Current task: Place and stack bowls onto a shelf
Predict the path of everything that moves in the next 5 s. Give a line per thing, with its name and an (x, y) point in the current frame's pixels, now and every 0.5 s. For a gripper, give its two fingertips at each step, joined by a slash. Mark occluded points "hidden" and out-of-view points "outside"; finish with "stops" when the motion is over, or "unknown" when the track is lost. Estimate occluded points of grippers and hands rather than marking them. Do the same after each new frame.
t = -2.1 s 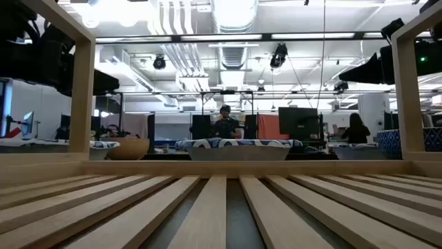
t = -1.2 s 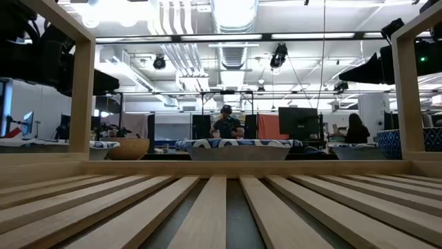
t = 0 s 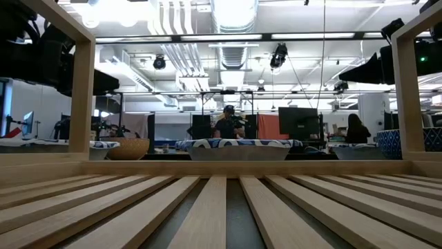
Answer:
right gripper: (339, 75)/(339, 78) (339, 75)/(339, 78) (339, 75)/(339, 78) (339, 75)/(340, 79) (339, 73)/(341, 81) (338, 72)/(341, 82) (338, 73)/(341, 82) (339, 70)/(341, 80) (340, 57)/(343, 70) (341, 57)/(348, 69) (344, 60)/(354, 69)

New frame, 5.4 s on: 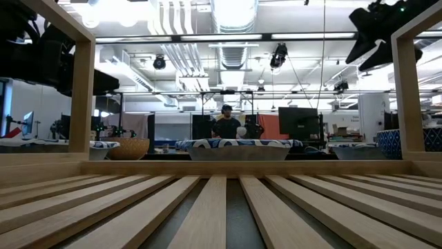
blue-patterned paper bowl: (360, 153) (360, 153) (360, 153) (360, 153) (358, 152) (355, 151) (331, 131) (295, 99) (296, 75) (324, 63) (337, 81)
right gripper: (345, 62)/(359, 69) (345, 88)/(359, 92) (345, 113)/(360, 115) (346, 136)/(359, 136) (344, 148)/(354, 146) (345, 152)/(350, 149) (323, 128)/(326, 125) (288, 88)/(292, 84) (299, 54)/(303, 49) (347, 31)/(350, 24) (373, 59)/(377, 51)

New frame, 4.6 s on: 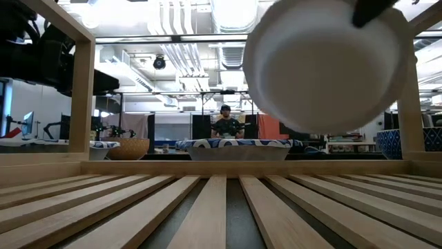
blue-patterned paper bowl: (329, 60) (338, 86) (343, 50) (365, 44) (387, 81) (404, 114) (421, 147) stops
blue-patterned paper bowl: (238, 151) (242, 146) (228, 151) stops
slatted wooden shelf: (228, 173) (228, 173) (243, 173) (244, 173) (250, 172) stops
left gripper: (119, 86)/(118, 81) (119, 86)/(118, 81) (119, 86)/(118, 80) (119, 86)/(119, 78) (119, 86)/(119, 77) (119, 85)/(119, 76) (119, 84)/(119, 75) (117, 72)/(114, 67) (101, 95)/(106, 85) (61, 118)/(68, 116) (56, 141)/(72, 138)
right gripper: (356, 26)/(360, 19) (378, 68)/(381, 59) (382, 15)/(386, 7) outside outside outside outside (303, 50)/(299, 47) (298, 68)/(294, 65) (291, 76)/(289, 74) (291, 76)/(289, 73)

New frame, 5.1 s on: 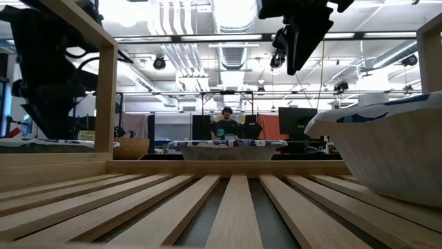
blue-patterned paper bowl: (55, 151) (63, 146) (70, 140) (123, 104) (164, 72) (187, 68) (199, 56) (209, 57) (235, 73) (286, 46) (344, 9)
left gripper: (55, 145)/(73, 142) (69, 141)/(80, 138) (83, 137)/(87, 134) (104, 87)/(107, 85) (146, 65)/(148, 63) (168, 61)/(170, 59) (178, 51)/(181, 48) (183, 47)/(186, 43) (184, 38)/(197, 31) stops
right gripper: (291, 75)/(289, 73) (290, 75)/(287, 73) (288, 75)/(286, 73) (265, 67)/(261, 62) (219, 48)/(214, 38) (217, 51)/(212, 44) (215, 49)/(214, 46) (221, 55)/(220, 51) (242, 71)/(240, 68) outside outside

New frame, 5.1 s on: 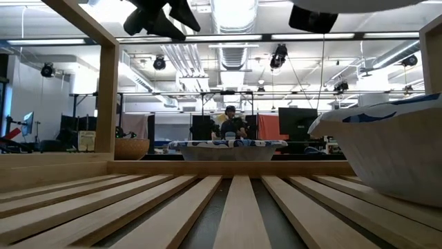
blue-patterned paper bowl: (356, 1) (383, 10) (397, 56) (409, 95) (414, 105) (414, 116) stops
left gripper: (185, 39)/(200, 30) (182, 37)/(195, 28) (178, 34)/(192, 24) (175, 31)/(189, 21) (176, 32)/(189, 21) (177, 36)/(189, 25) (176, 58)/(189, 48) (174, 81)/(189, 71) (175, 104)/(189, 97) (177, 128)/(190, 123) (179, 147)/(191, 144)
right gripper: outside outside outside (388, 90)/(378, 83) (386, 89)/(355, 81) (293, 73)/(290, 71) (283, 84)/(279, 81) (272, 94)/(269, 92) (271, 86)/(268, 84) (274, 74)/(270, 71) (276, 64)/(272, 60)

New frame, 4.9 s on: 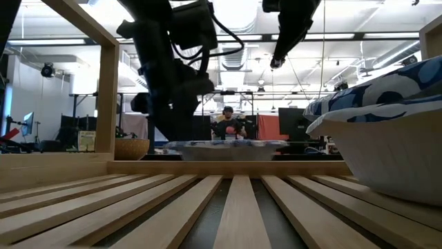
blue-patterned paper bowl: (227, 151) (227, 151) (227, 151) (227, 151) (225, 148) (229, 127) (256, 95) (273, 73) (276, 73) (303, 62) (331, 51)
left gripper: (178, 147)/(191, 144) (181, 147)/(192, 144) (184, 147)/(192, 144) (187, 147)/(193, 144) (189, 141)/(194, 138) (199, 114)/(202, 112) (220, 89)/(222, 86) (232, 73)/(235, 70) (235, 71)/(238, 68) (230, 62)/(235, 57) (224, 54)/(232, 47)
right gripper: (276, 64)/(272, 60) (276, 64)/(272, 60) (276, 64)/(272, 60) (276, 64)/(272, 60) (276, 65)/(272, 61) (275, 67)/(272, 64) (275, 68)/(270, 64) (271, 62)/(268, 58) (271, 63)/(269, 59) (288, 58)/(286, 55) (305, 54)/(303, 50)

